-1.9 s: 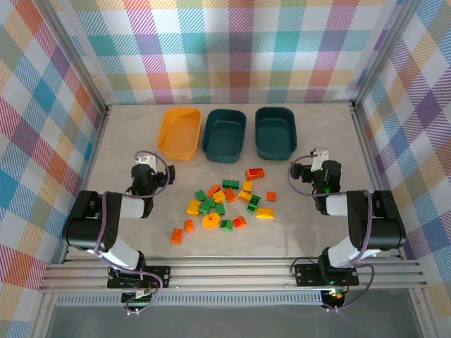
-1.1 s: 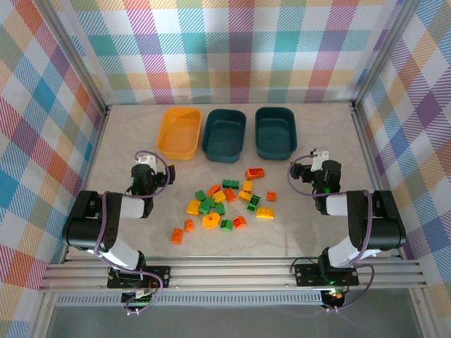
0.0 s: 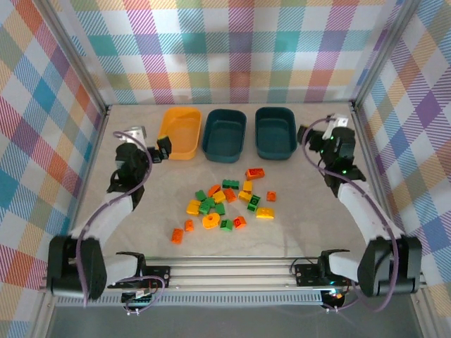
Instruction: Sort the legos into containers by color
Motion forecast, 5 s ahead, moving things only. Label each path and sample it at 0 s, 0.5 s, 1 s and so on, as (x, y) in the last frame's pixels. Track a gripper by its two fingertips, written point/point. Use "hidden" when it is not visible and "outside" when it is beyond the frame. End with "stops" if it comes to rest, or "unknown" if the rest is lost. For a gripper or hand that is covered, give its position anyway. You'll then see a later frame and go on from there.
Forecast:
small orange brick: (271, 196) (271, 196) (271, 196) (271, 196) (271, 196) hidden (272, 134) (271, 137) (268, 141) stops
robot's left gripper: (139, 140)/(164, 137) (132, 174)/(146, 154) (166, 189)/(180, 174) (183, 193)/(199, 180) (183, 192)/(199, 180) (182, 192)/(198, 179) (184, 189)/(201, 177) (188, 191)/(205, 180) (187, 188)/(205, 178) (190, 196)/(207, 186) (189, 195)/(207, 185)
robot's right gripper: (306, 127)/(331, 131) (298, 162)/(311, 169) (269, 188)/(283, 191) (265, 193)/(277, 195) (267, 194)/(275, 194) (265, 165)/(272, 165) (269, 131)/(276, 132) (266, 130)/(277, 132) (265, 161)/(278, 163) (257, 192)/(275, 193) (246, 166)/(265, 171)

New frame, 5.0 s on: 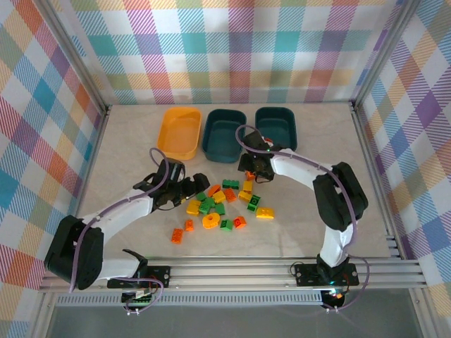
orange sloped brick: (255, 173) (256, 174) (265, 178) (270, 180) hidden hidden hidden (274, 144) stops
robot's left gripper: (189, 195)/(207, 185) (187, 194)/(206, 184) (188, 194)/(206, 184) (189, 196)/(208, 186) (190, 193)/(208, 183) (187, 195)/(206, 185) (184, 189)/(203, 180) (186, 192)/(205, 183) (224, 197)/(240, 197) (240, 202)/(256, 206) (245, 201)/(259, 206)
robot's right gripper: (246, 166)/(265, 171) (250, 168)/(270, 172) (266, 173)/(286, 178) (263, 177)/(283, 182) (266, 180)/(276, 182) (270, 171)/(278, 173) (270, 130)/(277, 131) (268, 131)/(282, 134) (280, 170)/(294, 174) (288, 171)/(301, 176) (291, 174)/(303, 180)

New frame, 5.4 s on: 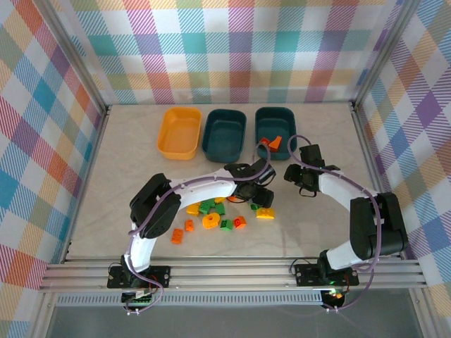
green rounded brick: (255, 203) (256, 203) (251, 205) (248, 207) (248, 205) (250, 187) (247, 160) (232, 149) (229, 147) stops
yellow rectangular brick: hidden (243, 197) (239, 203) (236, 206) stops
robot's left gripper: (250, 196)/(266, 202) (255, 194)/(271, 200) (248, 194)/(264, 201) (244, 201)/(259, 207) (246, 200)/(255, 204) (253, 187)/(262, 191) (236, 129)/(246, 129) (221, 139)/(236, 138) (205, 151)/(223, 150) (201, 202)/(217, 204) (197, 206)/(211, 208)

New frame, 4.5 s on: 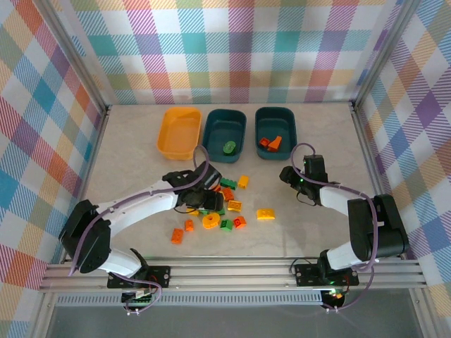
green square brick: (204, 208) (204, 208) (205, 208) (206, 208) hidden hidden hidden hidden hidden hidden (218, 140)
robot's left gripper: (201, 202)/(217, 204) (197, 206)/(211, 208) (200, 205)/(211, 206) (205, 203)/(215, 204) (201, 203)/(214, 205) (203, 205)/(214, 206) (206, 204)/(213, 205) (216, 159)/(223, 160) (221, 138)/(229, 138) (207, 144)/(225, 144) (238, 187)/(254, 193)

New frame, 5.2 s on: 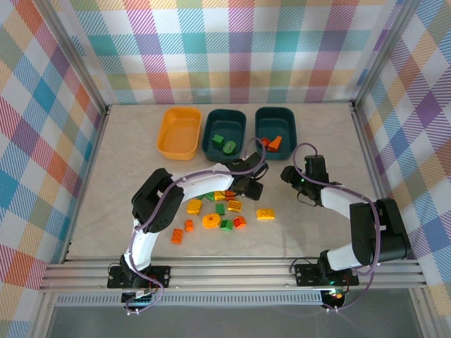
yellow brick: hidden hidden (245, 182) hidden hidden hidden hidden hidden hidden (181, 144) (181, 144)
robot's left gripper: (239, 187)/(254, 193) (243, 174)/(259, 180) (239, 175)/(252, 180) (241, 179)/(249, 182) (240, 169)/(247, 171) (177, 125)/(183, 123) (173, 140)/(186, 137) (186, 171)/(205, 168) (181, 209)/(200, 208) (188, 208)/(203, 207) (189, 209)/(198, 209)

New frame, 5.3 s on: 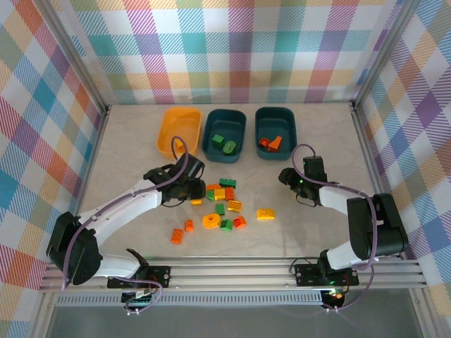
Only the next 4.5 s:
robot's left gripper: (192, 191)/(200, 191) (173, 147)/(181, 144) (180, 131)/(187, 129) (178, 140)/(194, 134) (176, 171)/(193, 160) (168, 195)/(185, 181) (160, 197)/(179, 183) stops
robot's right gripper: (283, 176)/(293, 184) (276, 175)/(287, 182) (248, 178)/(260, 178) (232, 185)/(246, 183) (252, 202)/(268, 200) (258, 225)/(276, 227) (242, 218)/(257, 217) (235, 223)/(249, 220) (236, 225)/(247, 222) (236, 218)/(243, 216)

